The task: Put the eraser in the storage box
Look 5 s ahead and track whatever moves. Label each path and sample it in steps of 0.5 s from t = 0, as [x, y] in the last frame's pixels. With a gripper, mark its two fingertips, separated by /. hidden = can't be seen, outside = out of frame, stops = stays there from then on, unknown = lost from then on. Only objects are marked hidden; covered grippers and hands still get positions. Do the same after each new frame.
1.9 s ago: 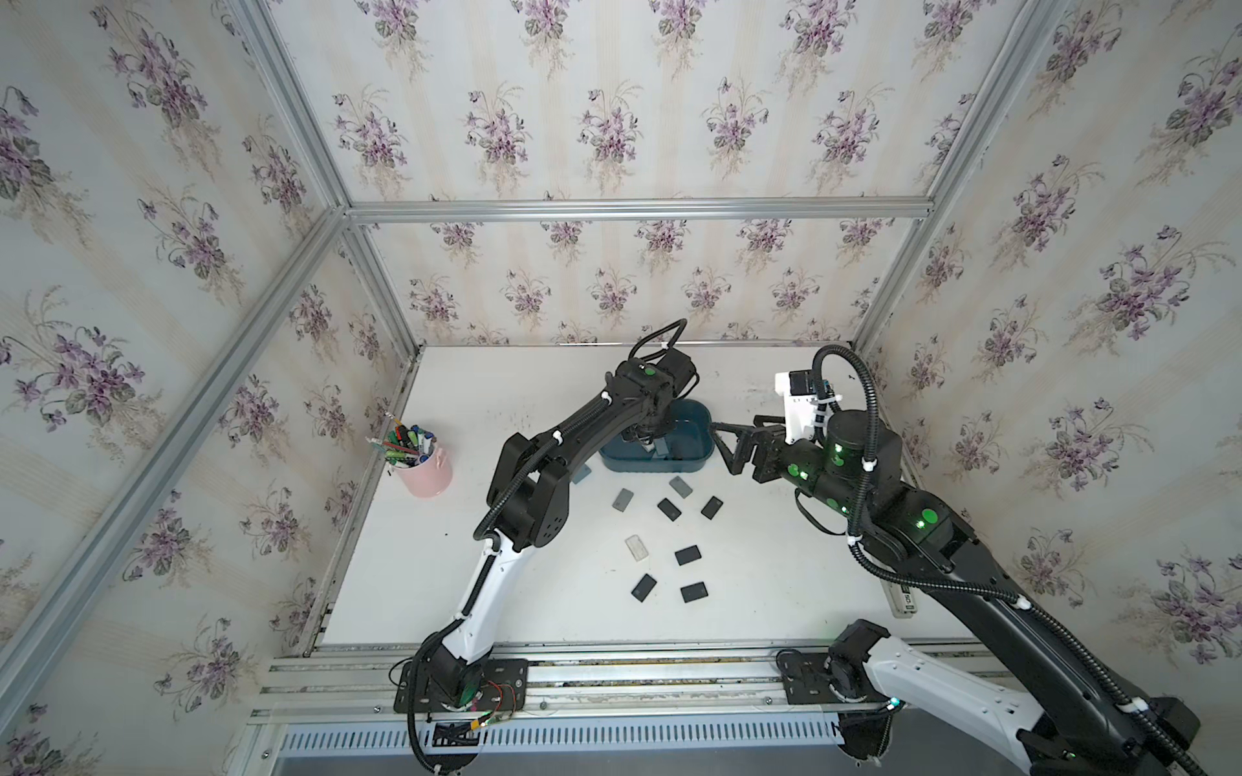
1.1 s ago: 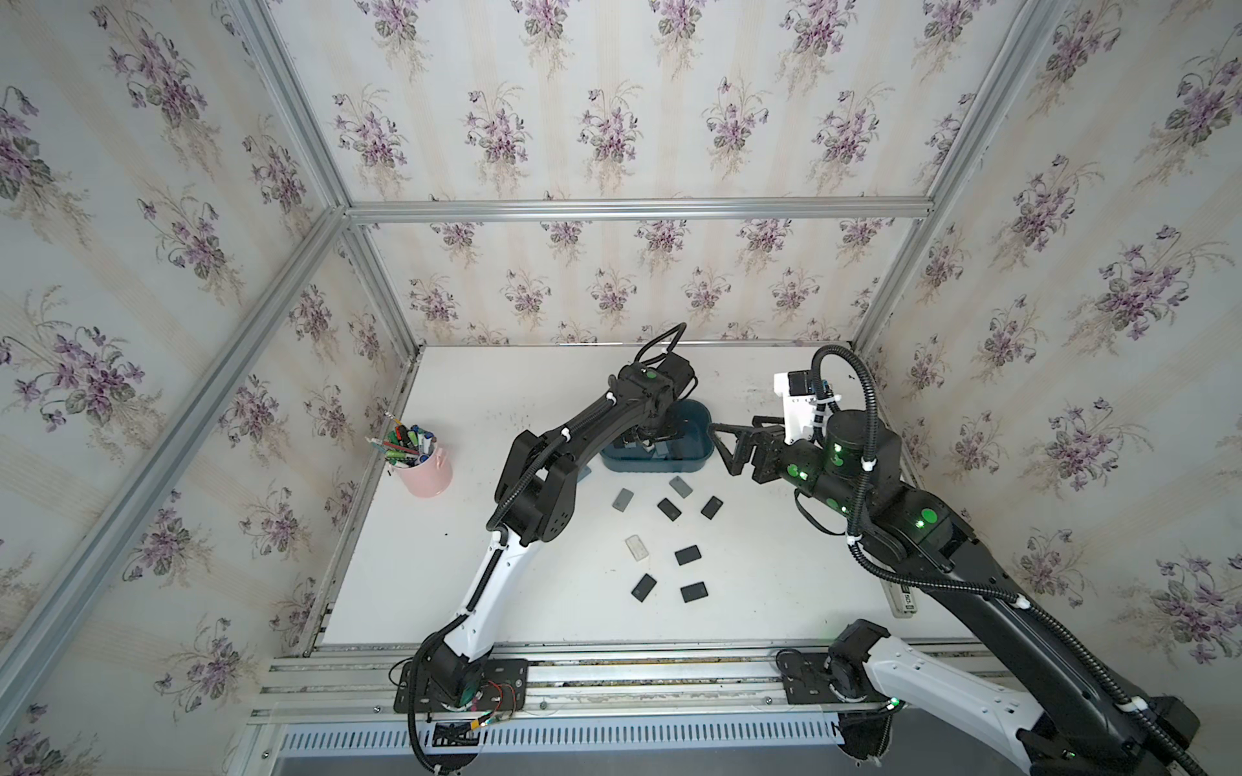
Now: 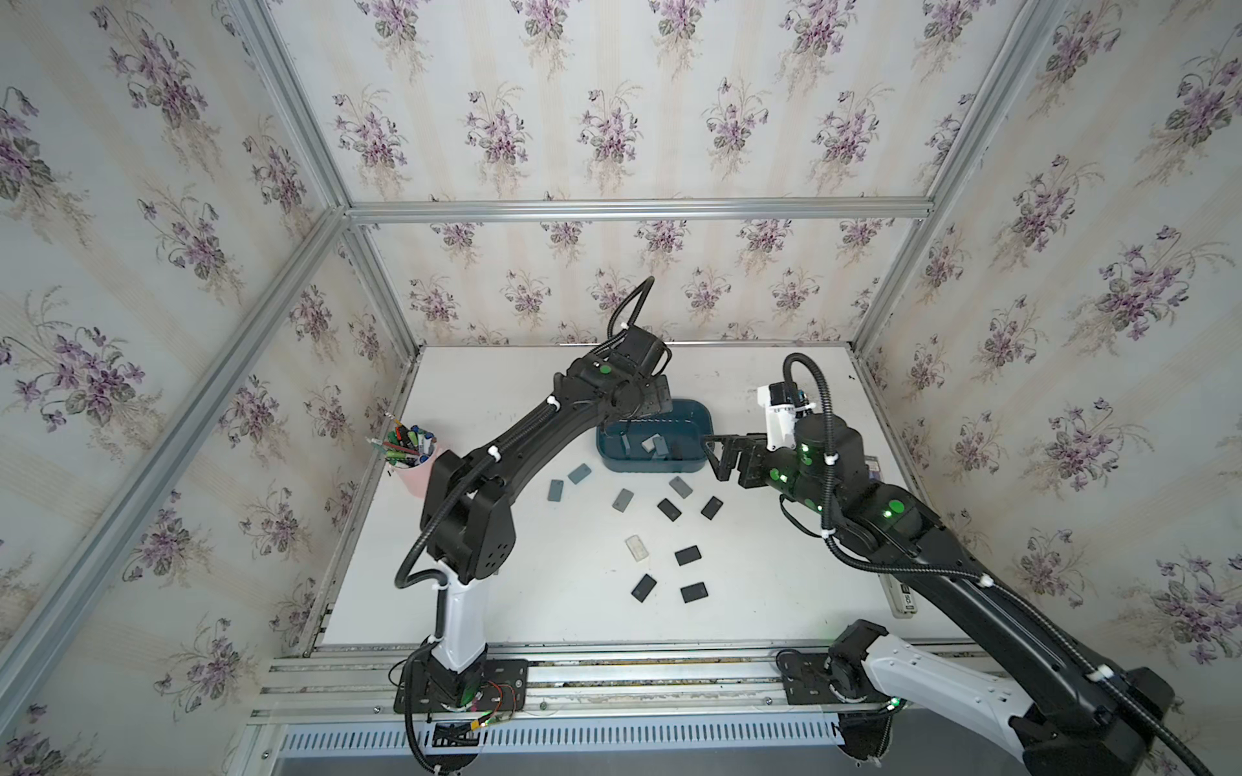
left gripper: [621, 423]/[668, 413] [571, 481]/[605, 468] [529, 534]/[570, 521] [487, 565]/[555, 538] [462, 584]/[538, 542] stops
right gripper: [704, 438]/[720, 479] [699, 487]/[702, 518] [697, 493]/[696, 524] [690, 487]/[689, 518] [695, 487]/[693, 518] [700, 487]/[698, 518] [699, 484]/[697, 515] [699, 486]/[697, 517] [695, 486]/[694, 517] [691, 489]/[693, 521] [688, 495]/[690, 524]

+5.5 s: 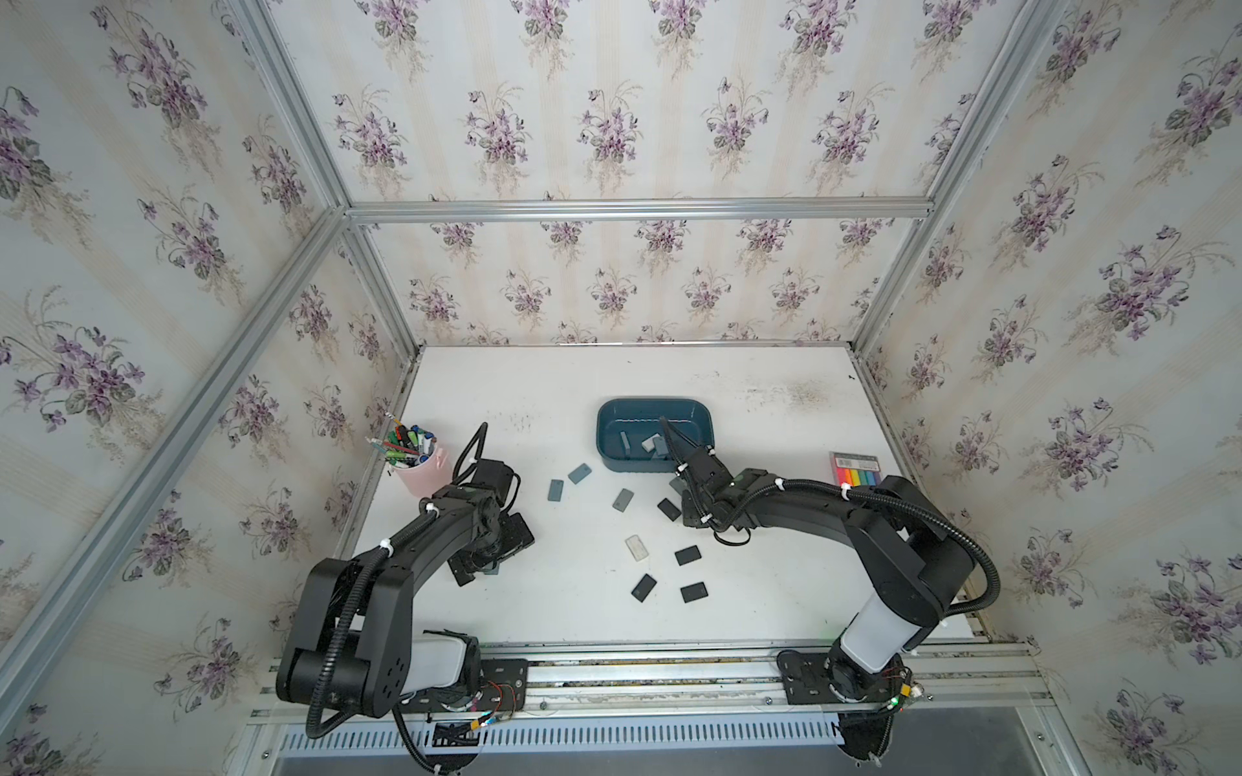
left gripper: [460, 582]/[534, 537] [460, 582]/[534, 537] [460, 582]/[534, 537] [460, 582]/[534, 537] [460, 582]/[534, 537] [460, 582]/[534, 537] [462, 580]/[534, 537] [472, 574]/[528, 543] [479, 569]/[526, 545] [481, 568]/[527, 544] [498, 551]/[543, 532]
right gripper: [683, 501]/[687, 524] [671, 469]/[675, 491] [659, 438]/[663, 458] [653, 423]/[658, 441] [654, 434]/[663, 448] [651, 433]/[662, 451] [647, 415]/[655, 440] [653, 396]/[655, 427] [662, 391]/[662, 425] [676, 406]/[676, 442] [706, 440]/[704, 477]

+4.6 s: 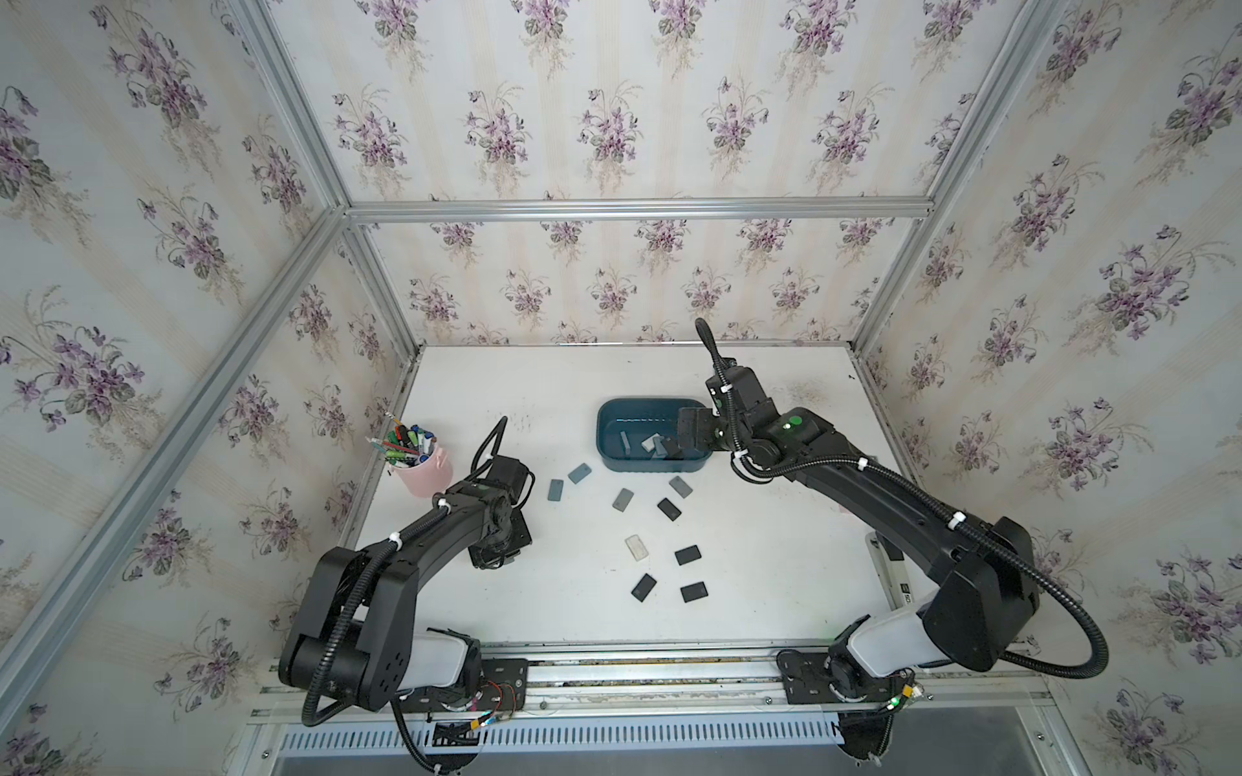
left gripper: [481, 568]/[528, 543] [503, 547]/[547, 530] [549, 479]/[586, 471] [609, 440]/[640, 436] [625, 442]/[648, 438] [625, 442]/[664, 438] [631, 443]/[673, 439] [640, 446]/[676, 443] stops
right gripper: [679, 409]/[679, 446] [712, 448]/[710, 485] [730, 473]/[730, 508] stops

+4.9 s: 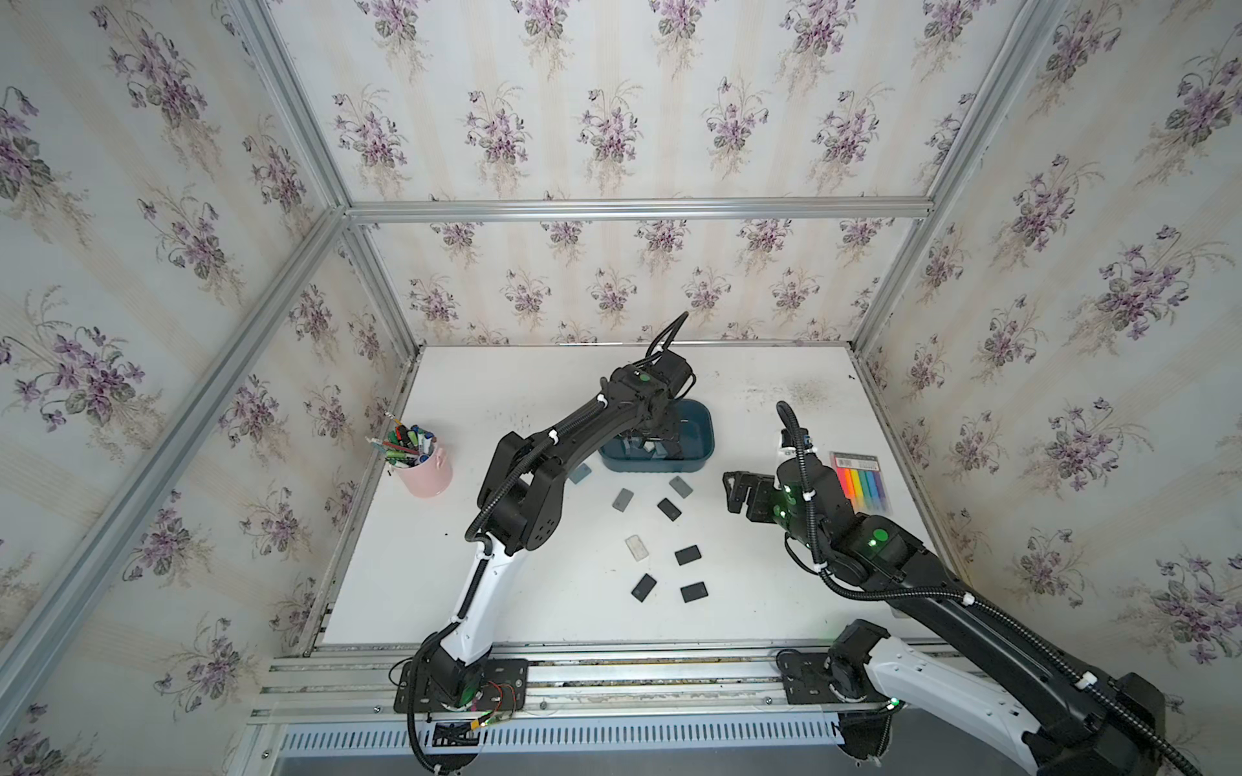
right gripper: [724, 475]/[728, 512] [714, 477]/[722, 514] [706, 477]/[714, 514] stops

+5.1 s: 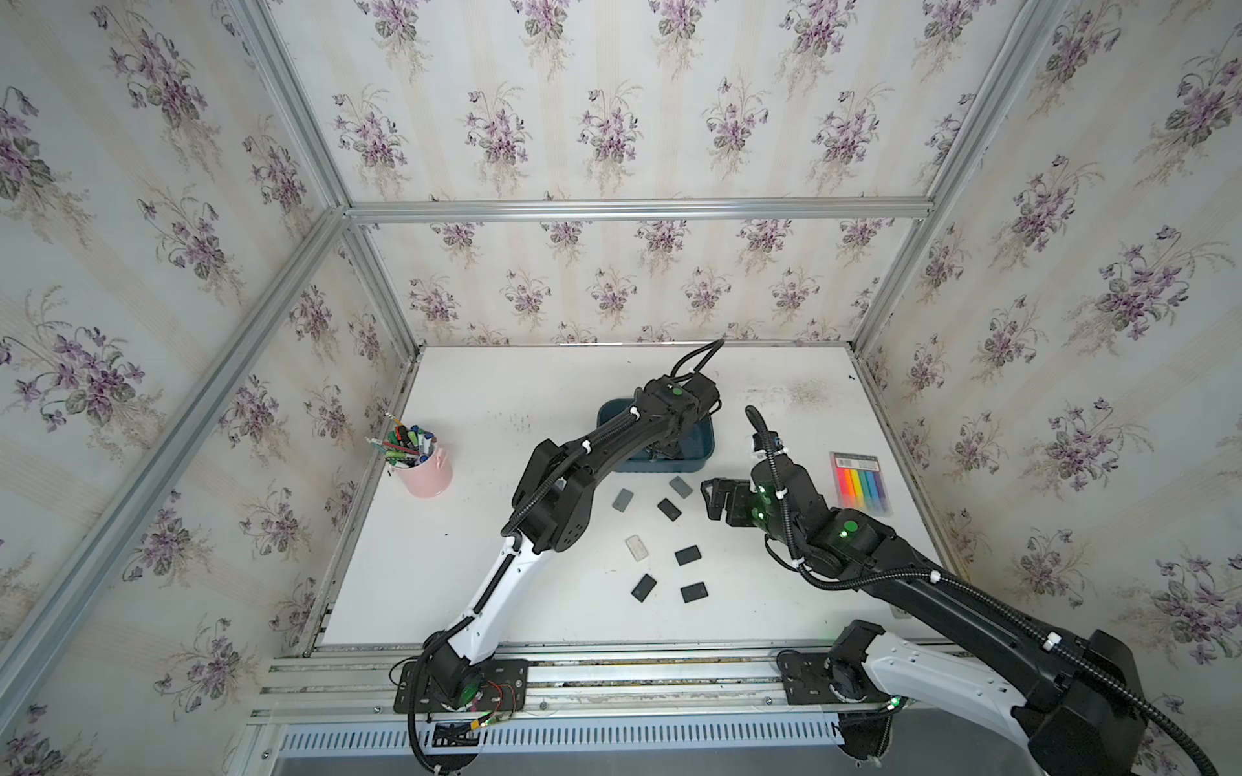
left gripper: [654, 456]/[675, 456] [655, 457]/[680, 457] [654, 454]/[684, 453] [658, 449]/[692, 446] [642, 426]/[680, 423] [597, 454]/[636, 452] [565, 495]/[604, 492] [549, 513]/[588, 510] stops
right gripper: [701, 483]/[710, 520] [701, 483]/[710, 520] [701, 483]/[710, 520] [700, 481]/[707, 518] [696, 483]/[703, 518] [671, 490]/[676, 523] [660, 484]/[664, 516] [664, 480]/[670, 511] [671, 483]/[677, 513] [676, 486]/[682, 517] [673, 465]/[679, 494]

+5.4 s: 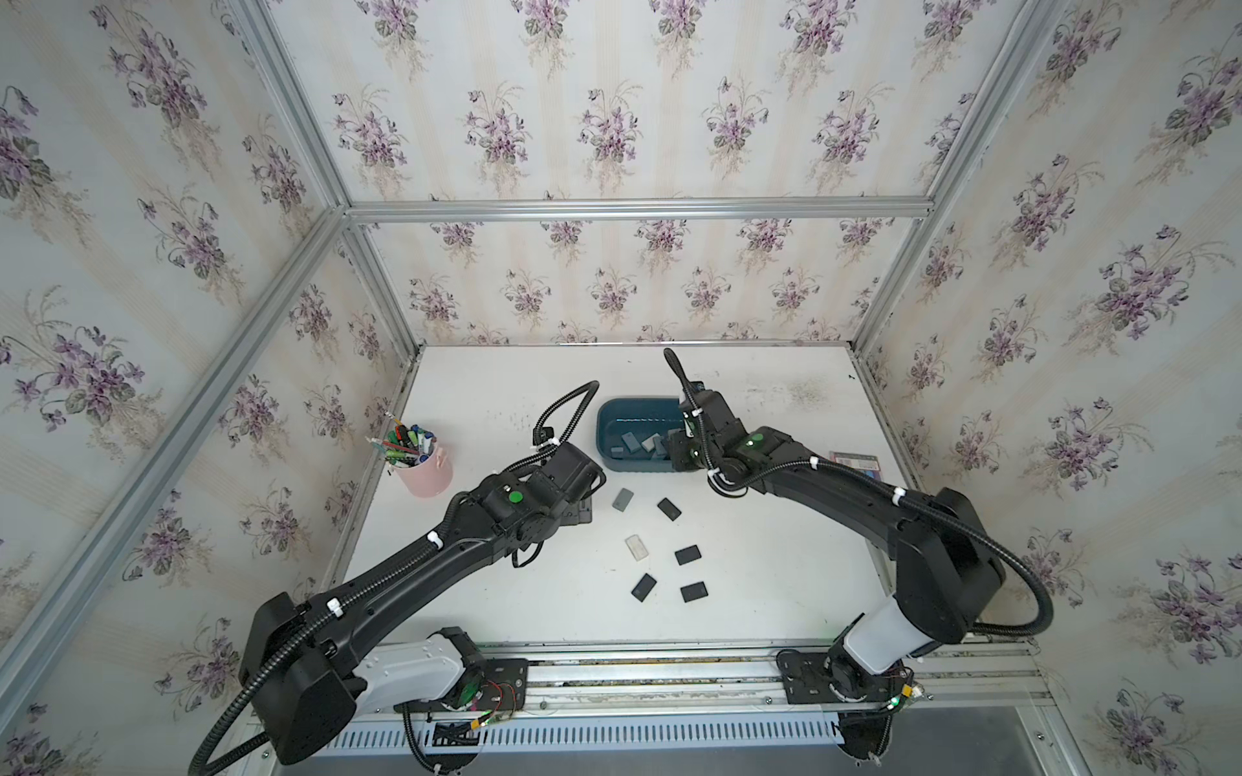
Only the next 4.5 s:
left gripper: [551, 524]/[590, 522] [551, 526]/[590, 524] [551, 528]/[592, 524] [528, 514]/[591, 503] [522, 502]/[590, 491] [530, 497]/[584, 490] [533, 495]/[579, 491] [535, 496]/[580, 491] [534, 510]/[574, 502] [571, 473]/[603, 469]
right gripper: [670, 442]/[675, 469] [660, 433]/[666, 460] [666, 423]/[670, 458] [696, 433]/[699, 470] [712, 438]/[715, 476] stops

